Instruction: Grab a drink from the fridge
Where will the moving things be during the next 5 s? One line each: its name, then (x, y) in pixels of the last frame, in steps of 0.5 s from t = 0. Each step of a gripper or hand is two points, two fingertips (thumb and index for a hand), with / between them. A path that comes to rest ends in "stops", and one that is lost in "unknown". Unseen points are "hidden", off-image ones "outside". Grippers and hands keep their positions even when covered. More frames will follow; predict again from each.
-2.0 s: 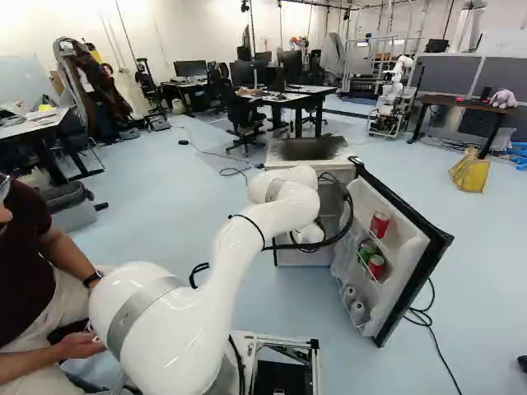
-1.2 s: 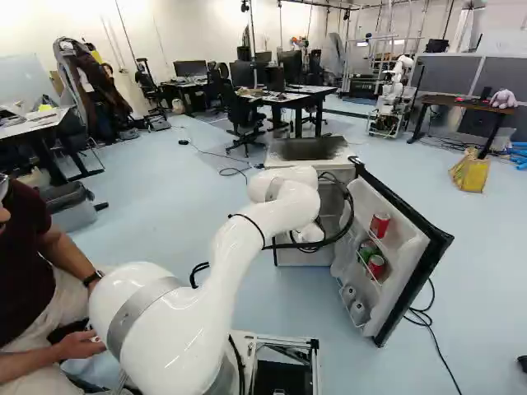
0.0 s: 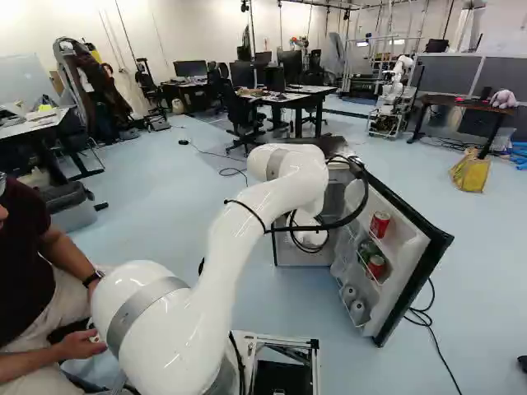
white game controller: (98, 328) (97, 326) (94, 324) (90, 322) stops
hand on the left: (97, 331)/(108, 344) (94, 326)/(107, 342) (90, 325)/(104, 336) (86, 324)/(101, 332) stops
hand on the right: (96, 313)/(108, 315) (93, 313)/(107, 312) (90, 312)/(104, 308) (88, 310)/(102, 305) stops
robot's right gripper: (286, 206)/(293, 203) (288, 205)/(296, 203) (294, 204)/(303, 202) (303, 201)/(312, 201) (309, 200)/(319, 200) (308, 194)/(318, 195) (308, 187)/(319, 188) (309, 184)/(319, 184) (310, 183)/(320, 183) (310, 177)/(321, 176) (311, 168)/(322, 167)

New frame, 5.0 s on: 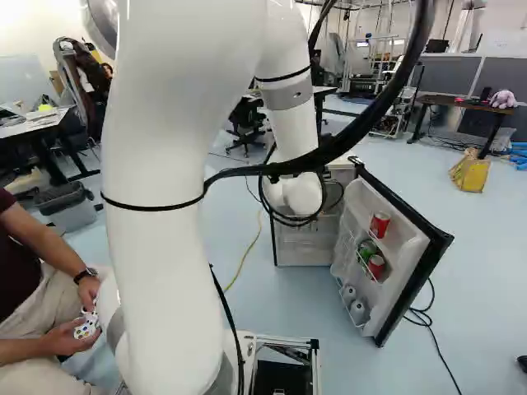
robot's right gripper: (311, 168)/(322, 167) (311, 159)/(322, 157) (311, 157)/(322, 155) (311, 155)/(321, 154) (310, 154)/(321, 152) (309, 152)/(319, 151) (307, 151)/(317, 149) (306, 150)/(316, 148) stops

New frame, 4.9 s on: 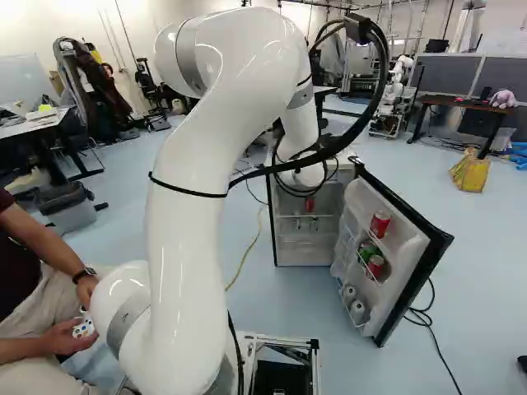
hand on the left: (83, 321)/(98, 332) (84, 319)/(98, 332) (84, 322)/(98, 332) (83, 325)/(98, 332) (82, 329)/(98, 332) (82, 332)/(98, 332) (82, 330)/(98, 332) (83, 328)/(98, 332) (82, 324)/(98, 331) (81, 320)/(97, 330) (80, 318)/(97, 331)
robot's right gripper: (306, 146)/(315, 144) (306, 148)/(316, 146) (306, 148)/(316, 148) (306, 148)/(316, 148) (305, 148)/(317, 148) (296, 149)/(326, 149) (293, 153)/(324, 153) (291, 157)/(323, 157) (292, 159)/(325, 160) (298, 155)/(332, 156) (306, 151)/(341, 152)

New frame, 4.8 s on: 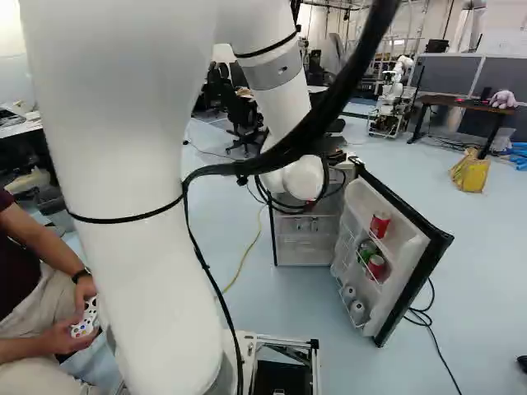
white game controller: (86, 318) (85, 318) (85, 318) (80, 313) (72, 304) (63, 295) (66, 282) (71, 269) (61, 272) (48, 278) (40, 282)
hand on the left: (80, 318)/(97, 330) (79, 318)/(96, 332) (78, 319)/(94, 333) (73, 314)/(89, 327) (65, 305)/(82, 316) (56, 296)/(74, 305) (59, 283)/(77, 292) (65, 269)/(82, 278) (56, 271)/(72, 282) (43, 278)/(57, 290) (34, 282)/(49, 294)
hand on the right: (80, 313)/(98, 300) (80, 313)/(97, 300) (80, 313)/(97, 300) (75, 308)/(93, 298) (66, 298)/(86, 293) (58, 289)/(80, 289) (61, 276)/(82, 278) (68, 262)/(86, 266) (58, 264)/(78, 268) (45, 271)/(67, 274) (36, 275)/(60, 278)
robot's right gripper: (302, 152)/(337, 153) (313, 150)/(350, 152) (331, 149)/(371, 152) (351, 150)/(393, 155) (371, 153)/(416, 161) (389, 162)/(436, 174) (401, 175)/(447, 191) (405, 184)/(448, 203) (405, 190)/(444, 211) (402, 194)/(438, 216) (398, 196)/(431, 219)

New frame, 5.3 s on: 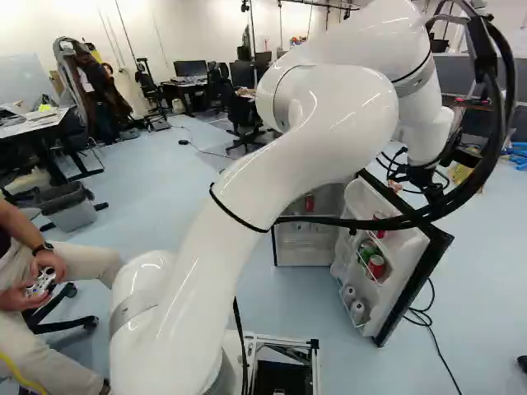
black mini fridge door: (387, 251) (383, 252) (374, 254) (365, 254) (353, 254) (339, 251) (331, 249) (326, 246) (323, 244) (322, 242) (320, 240)
robot's right gripper: (399, 196)/(431, 220) (397, 200)/(429, 224) (395, 203)/(427, 228) (390, 206)/(423, 233) (383, 210)/(416, 238) (374, 214)/(407, 242) (365, 215)/(397, 243) (355, 216)/(386, 244) (342, 217)/(373, 243) (329, 217)/(359, 242) (317, 217)/(347, 241)

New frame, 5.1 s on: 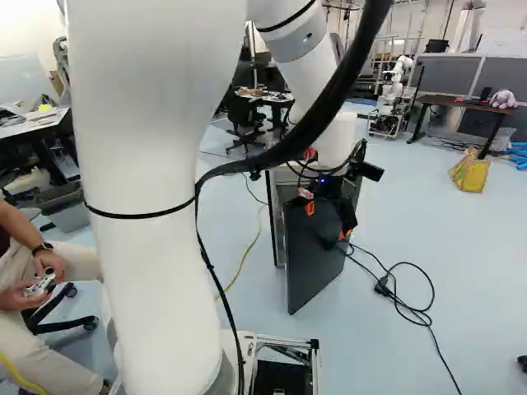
black mini fridge door: (319, 239) (318, 237) (317, 235) (316, 234) (316, 233) (315, 233) (315, 232) (314, 229) (313, 227) (313, 225) (312, 222)
robot's right gripper: (314, 217)/(344, 240) (303, 215)/(332, 236) (295, 213)/(325, 231) (295, 210)/(326, 226) (298, 216)/(330, 230) (304, 212)/(336, 224) (307, 207)/(340, 216) (306, 201)/(339, 206) (304, 196)/(336, 197) (300, 192)/(332, 191) (296, 189)/(328, 186)

